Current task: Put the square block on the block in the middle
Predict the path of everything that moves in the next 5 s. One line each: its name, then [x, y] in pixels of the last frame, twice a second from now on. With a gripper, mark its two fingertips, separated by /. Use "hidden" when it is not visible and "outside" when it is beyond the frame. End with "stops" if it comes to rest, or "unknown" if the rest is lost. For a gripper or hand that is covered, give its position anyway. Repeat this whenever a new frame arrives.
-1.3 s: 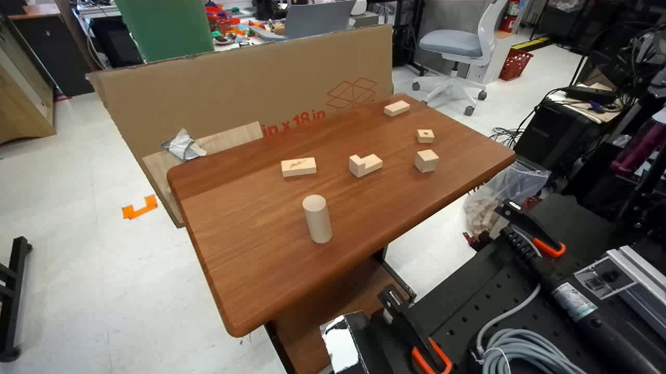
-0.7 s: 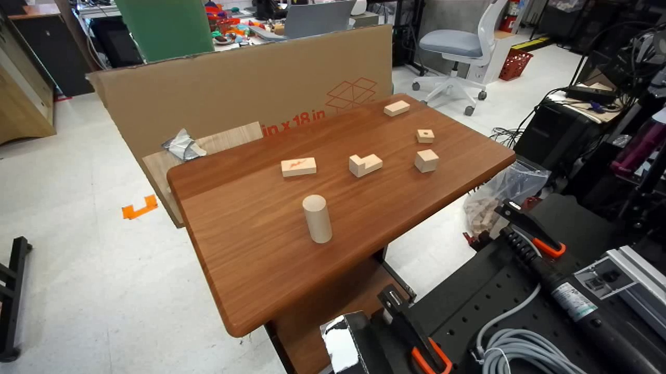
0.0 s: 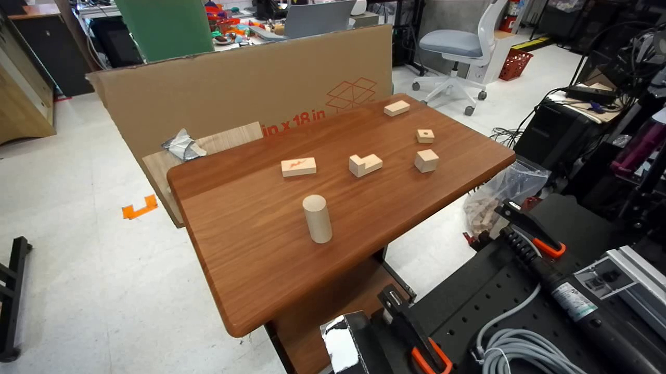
wooden cube: [427, 161] [427, 161] [427, 161] [427, 161] [427, 161] [427, 161] [427, 161] [426, 159] [426, 154] [425, 150] [414, 129]
gripper: outside outside outside [510, 42]/[450, 36] [483, 93]/[431, 95] [458, 117]/[411, 121] [452, 137]/[407, 144] [452, 150]/[409, 160] [441, 162]/[415, 168] [433, 157]/[418, 161] [420, 129]/[404, 133]

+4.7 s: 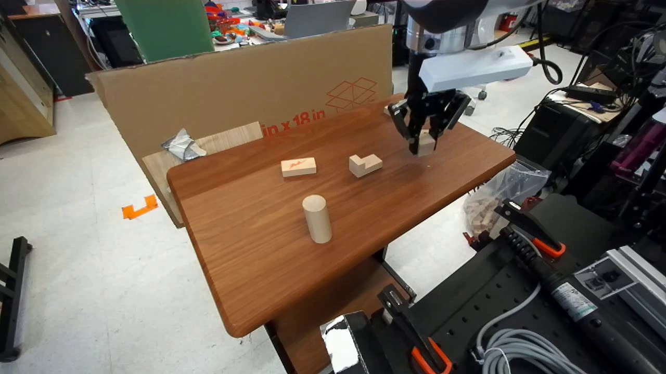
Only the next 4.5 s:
wooden cube: [423, 143] [409, 124] [394, 125] [383, 139] [378, 145] [376, 149] [376, 151] [374, 152] stops
gripper: [430, 148]/[415, 152] [415, 128]/[399, 131] [400, 128]/[384, 132] [391, 143]/[375, 148] [384, 150]/[369, 155] [385, 153]/[370, 159] [384, 153]/[369, 159] [392, 145]/[359, 159] [419, 99]/[376, 112] [453, 67]/[406, 76]

